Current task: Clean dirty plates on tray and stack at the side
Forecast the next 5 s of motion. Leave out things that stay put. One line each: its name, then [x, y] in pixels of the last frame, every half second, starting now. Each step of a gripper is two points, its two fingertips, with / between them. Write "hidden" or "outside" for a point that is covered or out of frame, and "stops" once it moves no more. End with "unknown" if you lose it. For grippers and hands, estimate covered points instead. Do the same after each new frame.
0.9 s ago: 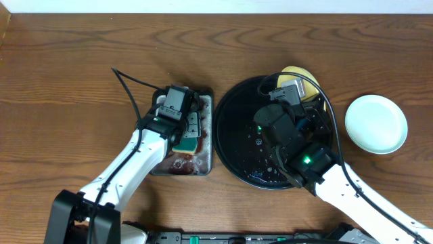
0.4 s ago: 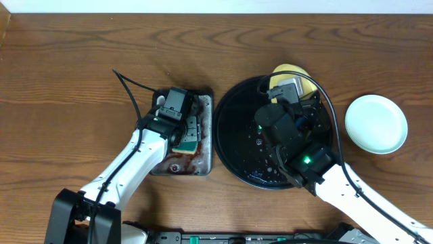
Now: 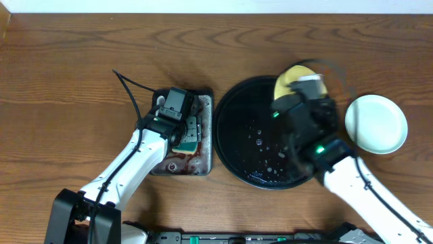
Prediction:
yellow plate: [300, 91] [369, 111] [380, 123] stops
robot's left gripper: [179, 123]/[202, 124] [179, 125]/[202, 125] [179, 125]/[203, 126] [179, 125]/[203, 126] [161, 133]/[189, 131] [148, 137]/[179, 134] [139, 144]/[170, 144] stops
robot's right gripper: [327, 97]/[327, 97] [395, 131]/[395, 131] [402, 143]/[403, 144] [369, 103]/[382, 119] [299, 125]/[328, 128] [313, 125]/[349, 123] [316, 149]/[354, 146] [314, 169]/[350, 167] [318, 144]/[358, 137] [312, 138]/[350, 130] [306, 143]/[342, 137]

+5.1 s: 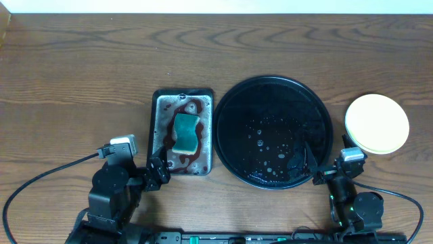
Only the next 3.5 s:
robot's left gripper: [139, 145]/[170, 144] [139, 145]/[170, 144] [126, 145]/[156, 141] [117, 129]/[149, 130] [120, 135]/[151, 134] stops

